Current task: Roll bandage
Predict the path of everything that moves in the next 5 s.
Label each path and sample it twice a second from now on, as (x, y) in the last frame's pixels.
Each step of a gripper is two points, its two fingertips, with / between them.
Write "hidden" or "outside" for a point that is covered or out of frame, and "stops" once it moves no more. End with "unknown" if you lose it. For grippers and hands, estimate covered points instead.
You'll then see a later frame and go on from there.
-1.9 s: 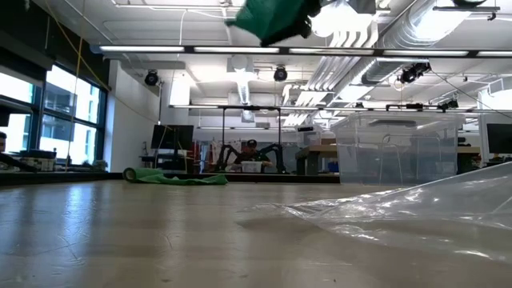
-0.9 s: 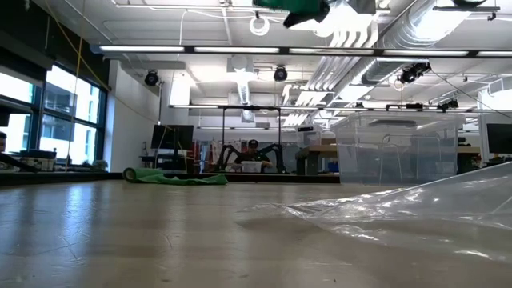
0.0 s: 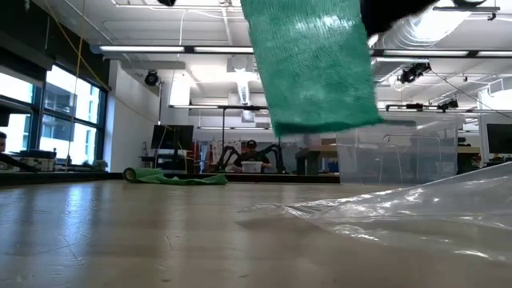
dark green bandage: (312, 58) (334, 24) (324, 22) (314, 21) (355, 10) hidden hidden hidden hidden (312, 24) (275, 67)
robot's left gripper: outside outside outside outside outside outside outside outside outside outside (188, 83)/(180, 83)
robot's right gripper: (365, 31)/(347, 46) outside outside (288, 11)/(288, 11) (318, 2)/(318, 2) outside outside outside outside outside outside

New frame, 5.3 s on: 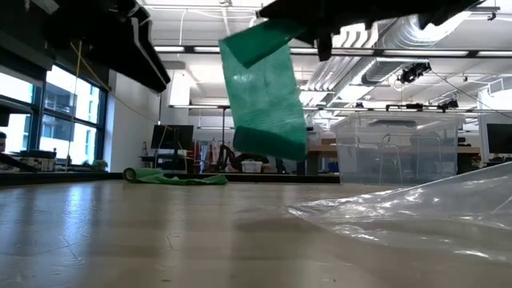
dark green bandage: (266, 96) (276, 159) (290, 179) (289, 187) (288, 189) (289, 188) (286, 188) (275, 185) (268, 181) (275, 182) (274, 182)
robot's left gripper: (171, 79)/(168, 88) (189, 74)/(190, 77) (229, 99)/(237, 98) (240, 125)/(246, 120) (257, 155)/(259, 147) (258, 203)/(257, 192) (251, 198)/(246, 183) (255, 167)/(249, 145) (220, 127)/(215, 105) (228, 132)/(234, 124) (235, 174)/(242, 169)
robot's right gripper: (259, 18)/(262, 27) (282, 126)/(284, 135) (344, 143)/(339, 169) (307, 122)/(303, 131) (281, 172)/(273, 172) (278, 179)/(277, 180) (278, 180)/(278, 181) (272, 186)/(272, 186) (274, 191)/(272, 188) (271, 190)/(268, 186) (268, 189)/(265, 186)

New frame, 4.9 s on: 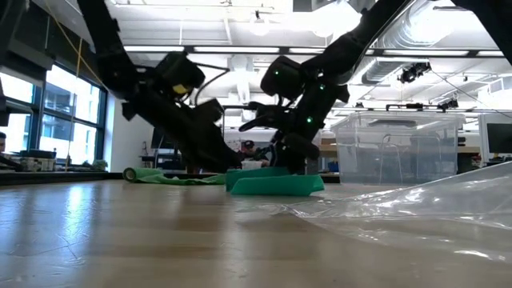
robot's left gripper: (231, 171)/(238, 165) (239, 179)/(245, 176) (235, 173)/(241, 181) (233, 170)/(238, 180) (236, 151)/(242, 151) (238, 180)/(243, 180) (234, 182)/(240, 183) (233, 182)/(241, 184) (226, 165)/(235, 166) (264, 156)/(271, 155) (266, 177)/(272, 176)
robot's right gripper: (268, 189)/(266, 186) (269, 189)/(266, 185) (274, 166)/(272, 168) (272, 184)/(271, 189) (264, 187)/(263, 187) (263, 187)/(261, 186) (285, 161)/(282, 159) (275, 158)/(271, 163) (293, 191)/(292, 193) (295, 192)/(292, 191) (304, 196)/(302, 195)

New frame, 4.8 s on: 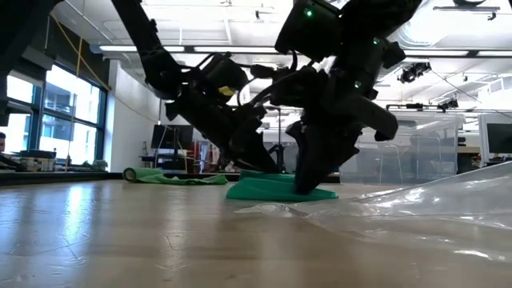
dark green bandage: (277, 187) (276, 188) (276, 188) (274, 187) (271, 187) (265, 186) (259, 157) (254, 168) (255, 182) (260, 182) (260, 183)
robot's left gripper: (269, 175)/(275, 174) (260, 158)/(265, 157) (252, 178)/(255, 176) (240, 184)/(243, 186) (240, 184)/(243, 186) (239, 183)/(242, 186) (236, 182)/(239, 186) (239, 180)/(243, 184) stops
robot's right gripper: (301, 194)/(299, 194) (304, 196)/(302, 195) (304, 196)/(301, 195) (308, 178)/(301, 181) (313, 189)/(313, 193) (313, 192)/(313, 193) (294, 124)/(293, 124) (305, 175)/(305, 175) (329, 201)/(304, 191) (285, 162)/(278, 160) (271, 196)/(268, 194)

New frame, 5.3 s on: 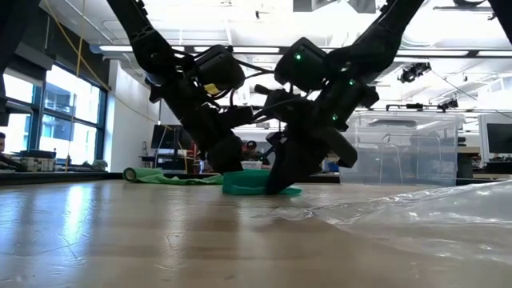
dark green bandage: (259, 183) (270, 179) (278, 177) (276, 179) (276, 182) (275, 187) stops
robot's left gripper: (242, 179)/(246, 183) (239, 177)/(243, 182) (242, 177)/(245, 183) (245, 177)/(247, 185) (248, 178)/(249, 185) (253, 165)/(253, 169) (247, 169)/(250, 168) (246, 174)/(244, 180) (249, 169)/(244, 177) (250, 162)/(251, 165) (246, 159)/(249, 164)
robot's right gripper: (270, 195)/(269, 195) (280, 141)/(280, 141) (291, 177)/(291, 177) (284, 176)/(284, 176) (281, 177)/(281, 177) (278, 177)/(278, 177) (280, 177)/(280, 177) (286, 183)/(286, 183) (282, 185)/(282, 185) (279, 183)/(279, 183) (285, 185)/(285, 185)

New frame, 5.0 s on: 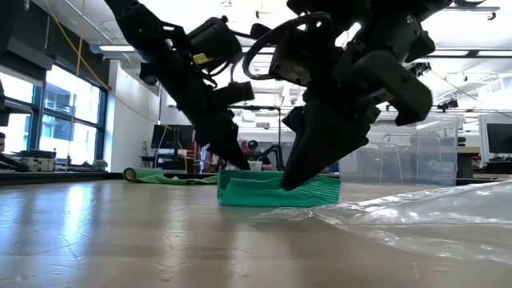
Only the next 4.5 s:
dark green bandage: (278, 189) (280, 189) (281, 189) (281, 186) (281, 182) (282, 179) (280, 176) stops
robot's left gripper: (246, 159)/(249, 164) (247, 154)/(246, 154) (241, 179)/(238, 180) (231, 184)/(229, 185) (227, 181)/(226, 182) (227, 179)/(228, 180) (232, 180)/(232, 180) (239, 175)/(240, 170) (255, 174)/(259, 169) (251, 182)/(253, 181)
robot's right gripper: (285, 185)/(285, 185) (291, 186)/(291, 186) (292, 186)/(292, 186) (293, 187)/(293, 187) (325, 196)/(325, 196) (354, 173)/(354, 173) (300, 161)/(300, 161) (294, 160)/(294, 160) stops

